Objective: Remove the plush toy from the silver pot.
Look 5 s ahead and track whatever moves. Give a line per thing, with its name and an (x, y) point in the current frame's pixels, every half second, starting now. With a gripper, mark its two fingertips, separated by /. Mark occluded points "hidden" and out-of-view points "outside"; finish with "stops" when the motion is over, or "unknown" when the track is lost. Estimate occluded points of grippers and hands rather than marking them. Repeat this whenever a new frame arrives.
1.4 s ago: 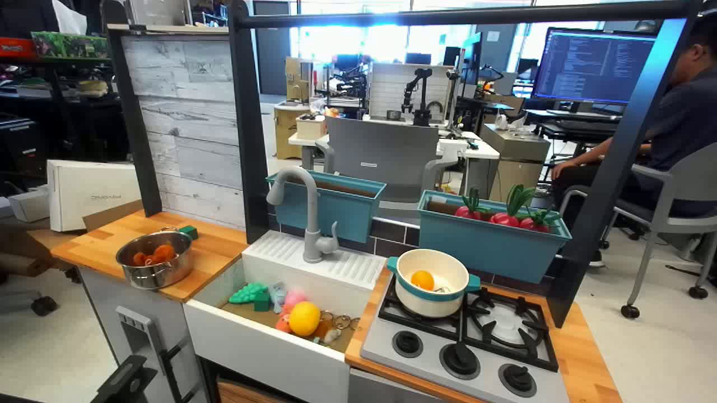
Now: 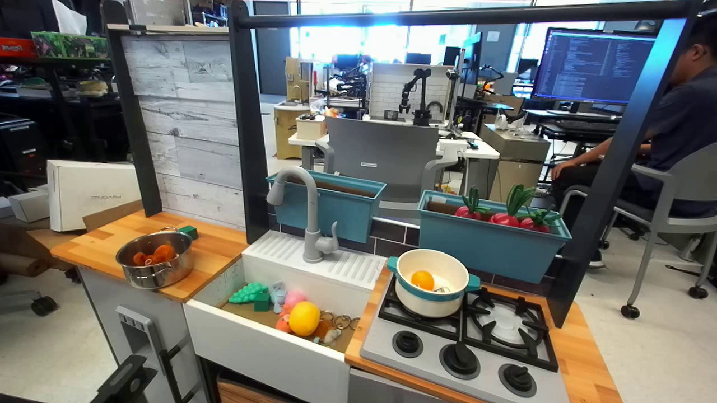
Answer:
gripper: outside outside outside (6, 87)/outside (138, 171)/(80, 167) (170, 215)/(122, 210) (159, 228)/(112, 223) (167, 239)/(123, 234) (177, 245)/(135, 240) (177, 252)/(136, 248) (175, 262)/(135, 258)

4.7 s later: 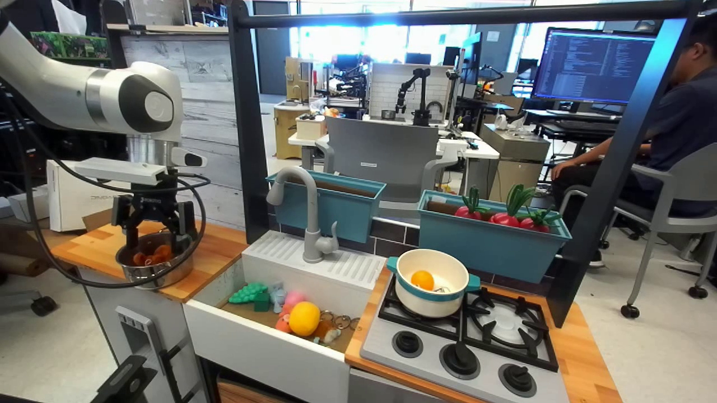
brown plush toy: (155, 257) (156, 258) (165, 256) (173, 247) (181, 237) (185, 213) (162, 197) (142, 198) (142, 197) (142, 195) (142, 224)
silver pot: (155, 260) (156, 261) (161, 260) (169, 254) (176, 249) (184, 244) stops
gripper: (175, 253)/(135, 248) (178, 267)/(138, 263) (178, 267)/(154, 264) (171, 257)/(169, 257) (176, 246)/(175, 245) (179, 210)/(178, 210) (160, 195)/(159, 194) (118, 204)/(116, 204) (102, 202)/(100, 202) (129, 192)/(128, 192) (146, 222)/(144, 222)

